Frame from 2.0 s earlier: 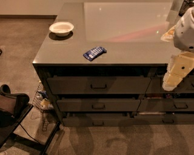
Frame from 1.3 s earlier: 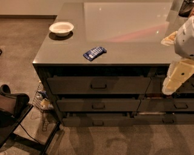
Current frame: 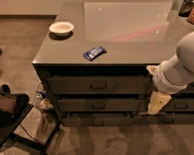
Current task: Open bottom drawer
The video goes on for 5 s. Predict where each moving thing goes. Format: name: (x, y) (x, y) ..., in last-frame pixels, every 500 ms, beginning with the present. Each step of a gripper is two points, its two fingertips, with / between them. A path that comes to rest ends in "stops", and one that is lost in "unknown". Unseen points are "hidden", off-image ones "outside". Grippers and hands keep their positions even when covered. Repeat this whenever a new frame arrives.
white robot gripper with yellow fingers: (147, 68)/(151, 113) (146, 73)/(149, 117) (141, 90)/(142, 128) (137, 94)/(138, 129) (134, 98)/(135, 131) (130, 102)/(131, 133) (127, 107)/(126, 135) (123, 109)/(123, 136) (119, 111)/(122, 138) (116, 113)/(122, 138) (114, 112)/(121, 138)

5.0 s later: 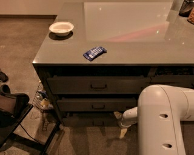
dark gray drawer with handle: (98, 120) (98, 120) (98, 120) (98, 120) (98, 120) (98, 120) (98, 120) (98, 122) (98, 122) (98, 123) (98, 124)
white robot gripper with yellow fingers: (114, 112)/(121, 138) (112, 116)/(119, 141) (112, 117)/(118, 141) (112, 116)/(118, 140) (111, 116)/(117, 137) (109, 118)/(114, 134) (109, 118)/(112, 128) (109, 120)/(110, 126) (109, 121)/(110, 127) (109, 122)/(111, 128) (110, 124)/(112, 130)

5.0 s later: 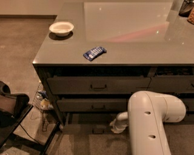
dark gray drawer with handle: (98, 124) (98, 125) (98, 125) (98, 126) (98, 126) (98, 129) stops
white robot gripper with yellow fingers: (110, 124)/(112, 130) (110, 127)/(112, 133) (110, 128)/(112, 133) (110, 128)/(112, 134) (111, 129)/(112, 134) (120, 135)/(120, 142) (125, 140)/(125, 147) (125, 141)/(125, 148) (125, 143)/(125, 149) (123, 146)/(125, 150) (123, 141)/(125, 145)

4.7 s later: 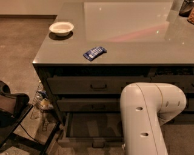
dark gray drawer with handle: (98, 130) (98, 130) (98, 130) (98, 130) (98, 130) (98, 130) (98, 130) (98, 130) (98, 131) (98, 132) (98, 136)
white robot gripper with yellow fingers: (123, 146)/(125, 150) (123, 139)/(126, 143) (122, 134)/(124, 138) (120, 129)/(122, 133) (120, 127)/(122, 132) (119, 126)/(120, 131) (115, 125)/(117, 130) (112, 126)/(114, 129) (114, 131)/(116, 134) (117, 137)/(119, 141) (119, 145)/(121, 149)

